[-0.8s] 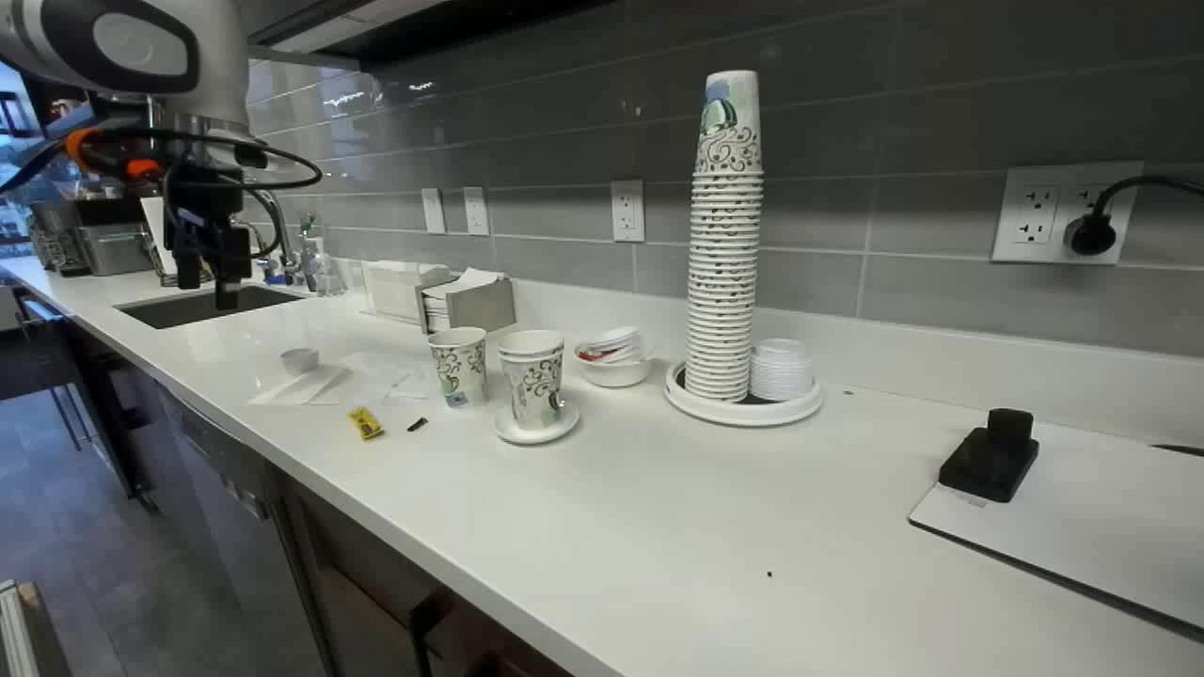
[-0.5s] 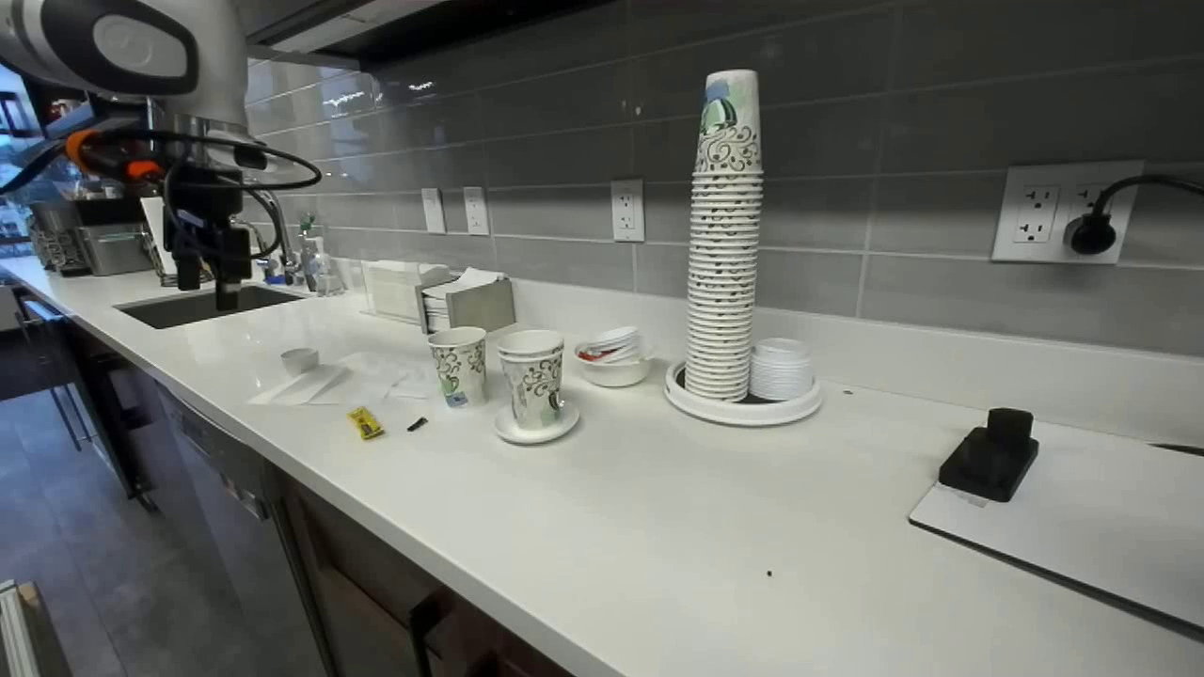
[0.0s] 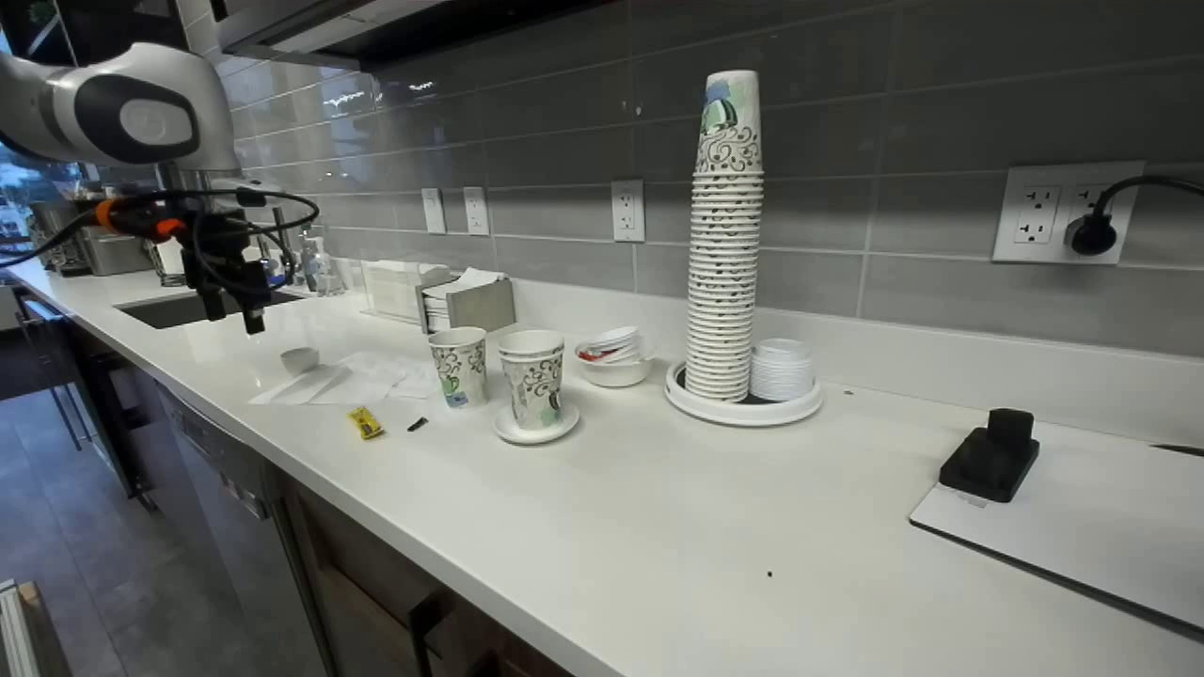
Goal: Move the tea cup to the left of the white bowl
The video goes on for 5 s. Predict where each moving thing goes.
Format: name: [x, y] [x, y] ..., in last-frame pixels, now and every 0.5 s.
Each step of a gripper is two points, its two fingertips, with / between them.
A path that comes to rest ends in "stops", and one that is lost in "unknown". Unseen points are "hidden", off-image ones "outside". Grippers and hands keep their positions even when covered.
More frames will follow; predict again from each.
small white tea cup: [299, 361] [299, 361] [299, 361] [300, 362] [301, 363] [294, 361] [309, 342] [347, 321] [406, 305] [460, 289] [478, 293]
gripper: [257, 331]/[222, 319] [308, 345]/[274, 339] [319, 348]/[285, 343] [329, 354]/[302, 350] [325, 368]/[317, 366] [302, 359]/[299, 359] [325, 337]/[322, 336] [344, 321]/[341, 320] [418, 301]/[416, 300] [469, 280]/[468, 279] [491, 282]/[490, 282]

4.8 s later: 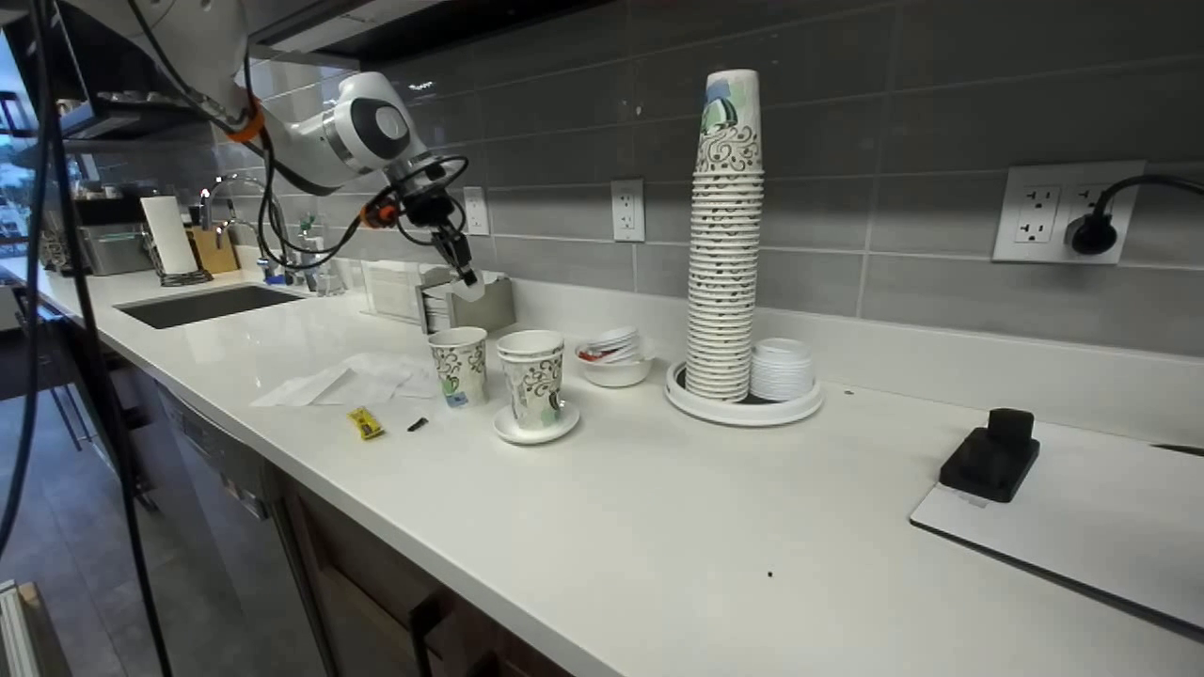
small white tea cup: [468, 288] [493, 301] [517, 315] [537, 327] [537, 333] [534, 338] hidden hidden hidden hidden hidden
gripper: [473, 282]/[471, 282] [523, 293]/[522, 292] [532, 323]/[532, 322] [537, 327]/[537, 326] [536, 332]/[536, 330] [533, 345]/[533, 344] [534, 350]/[534, 344] [525, 335]/[523, 321] [500, 301]/[483, 289] [480, 303]/[451, 288] [451, 307]/[425, 285]

